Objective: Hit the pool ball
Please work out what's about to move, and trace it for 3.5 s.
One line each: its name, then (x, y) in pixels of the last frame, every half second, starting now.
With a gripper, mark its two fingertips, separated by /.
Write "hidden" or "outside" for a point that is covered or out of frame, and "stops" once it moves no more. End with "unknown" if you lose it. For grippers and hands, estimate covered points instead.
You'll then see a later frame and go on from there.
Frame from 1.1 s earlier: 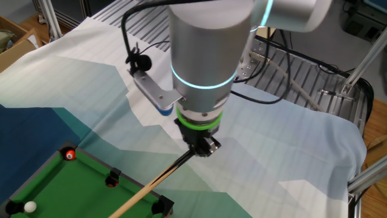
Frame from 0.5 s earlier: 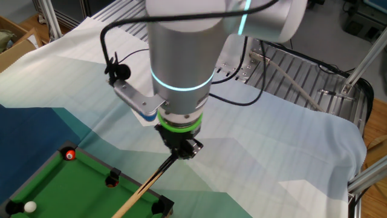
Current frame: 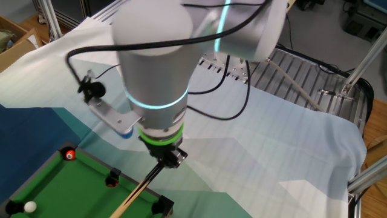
wooden pool cue with black handle: (123, 208) (124, 210) (126, 213) stops
gripper: (169, 163)/(164, 160) (164, 169)/(159, 166) (159, 178)/(154, 175) (159, 180)/(154, 177) (158, 182)/(153, 179) (157, 182)/(152, 179) (159, 183)/(150, 178) (168, 172)/(150, 162)

